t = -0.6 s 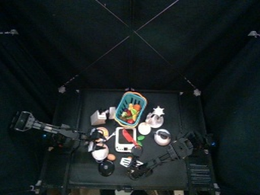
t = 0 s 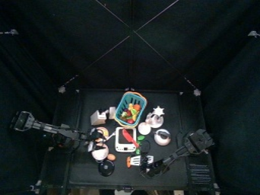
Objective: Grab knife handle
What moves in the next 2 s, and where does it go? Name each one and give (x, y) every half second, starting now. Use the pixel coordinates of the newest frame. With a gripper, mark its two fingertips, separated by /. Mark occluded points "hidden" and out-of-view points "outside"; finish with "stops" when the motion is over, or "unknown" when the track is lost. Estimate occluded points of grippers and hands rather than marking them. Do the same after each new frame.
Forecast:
right gripper: (131, 162)/(152, 160) (138, 152)/(156, 144) (144, 148)/(153, 139) (141, 149)/(147, 140) (139, 149)/(145, 140)

